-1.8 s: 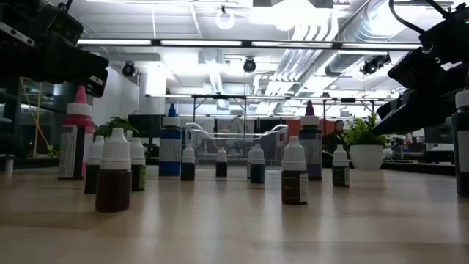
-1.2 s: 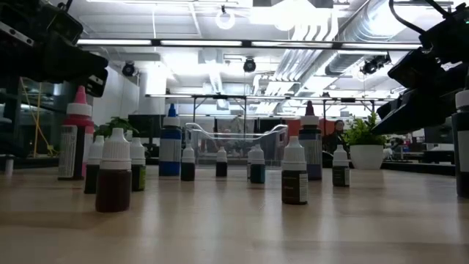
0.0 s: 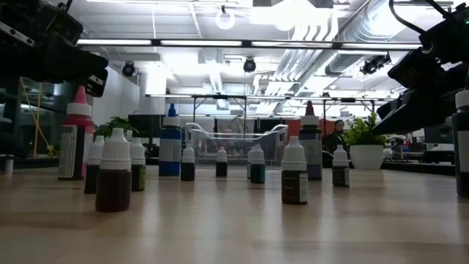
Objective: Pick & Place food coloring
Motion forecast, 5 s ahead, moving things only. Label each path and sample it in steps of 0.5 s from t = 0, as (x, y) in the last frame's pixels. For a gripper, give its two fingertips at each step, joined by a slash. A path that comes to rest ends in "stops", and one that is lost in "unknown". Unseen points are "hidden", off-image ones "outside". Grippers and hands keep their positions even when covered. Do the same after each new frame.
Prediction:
robot's right gripper: (374, 133)/(374, 133) (374, 133)/(374, 133) (374, 133)/(374, 133) (373, 133)/(373, 133) (358, 97)/(358, 97) (353, 88)/(353, 88) (347, 83)/(347, 83) (344, 27)/(344, 27) (415, 32)/(415, 32) outside/(455, 53) outside/(456, 76)

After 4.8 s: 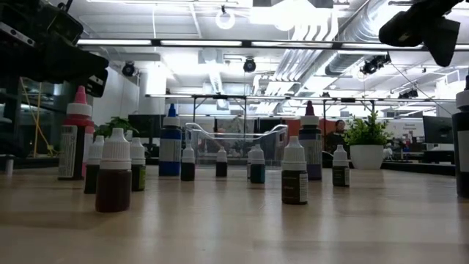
large black food coloring bottle: (467, 141) (467, 141) (467, 141) (465, 136) (442, 103) (413, 71) (347, 43) (280, 14) (262, 38) (261, 80) (261, 122)
robot's right gripper: outside/(450, 65) outside/(445, 96) outside/(461, 117) outside/(459, 117) outside (410, 31)/(397, 44) outside outside (259, 20)/(260, 23) (242, 60)/(245, 62) (259, 107)/(264, 108)

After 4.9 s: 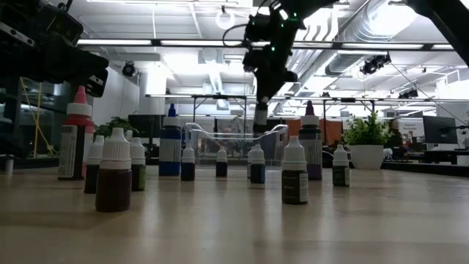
large black food coloring bottle: (261, 117) (263, 135) (266, 147) stops
robot's right gripper: (259, 103)/(264, 104) (264, 123)/(271, 125) (262, 138)/(269, 139) (263, 139)/(272, 140) (259, 131)/(270, 132) (257, 88)/(266, 91) (291, 57)/(292, 62) (367, 75)/(357, 80) (371, 80)/(355, 86) (325, 93)/(312, 99) (318, 110)/(304, 114)

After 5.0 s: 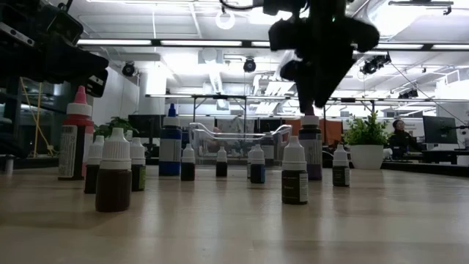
large purple food coloring bottle: (310, 144) (310, 144) (310, 144) (304, 129) (274, 78) (254, 54) (249, 60) (246, 84) (245, 113) (245, 131) (246, 138)
robot's right gripper: (318, 110)/(304, 114) (316, 123)/(305, 126) (314, 125)/(306, 128) (309, 121)/(304, 123) (275, 57)/(274, 63) (254, 27)/(257, 36) (250, 42)/(255, 48) (245, 51)/(250, 54) (242, 103)/(249, 106) (243, 123)/(250, 125) (244, 131)/(252, 133)

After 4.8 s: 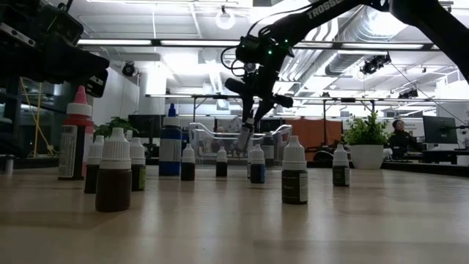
large purple food coloring bottle: (245, 133) (248, 146) stops
robot's right gripper: (244, 123)/(252, 126) (245, 135)/(253, 136) (247, 135)/(255, 136) (244, 131)/(257, 133) (232, 87)/(243, 89) (200, 40)/(209, 47) (194, 35)/(199, 45) (195, 72)/(198, 80) (181, 96)/(186, 102) (168, 111)/(173, 116) (166, 117)/(172, 122)

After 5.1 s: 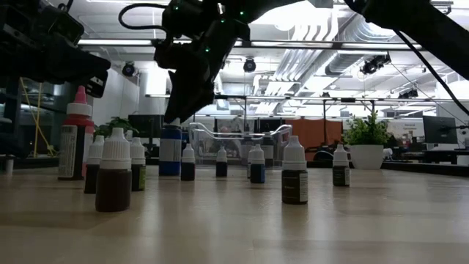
large blue food coloring bottle: (171, 143) (171, 143) (172, 131) (179, 98) (182, 60) (188, 16) (213, 52) (228, 99) (218, 121) (212, 137) (214, 143)
robot's right gripper: (167, 121)/(172, 125) (168, 125)/(173, 128) (170, 112)/(174, 114) (178, 79)/(185, 84) (181, 30)/(185, 39) outside/(195, 8) (214, 38)/(219, 42) (227, 86)/(233, 88) (213, 106)/(220, 108) (209, 128)/(217, 130) (213, 130)/(221, 131)

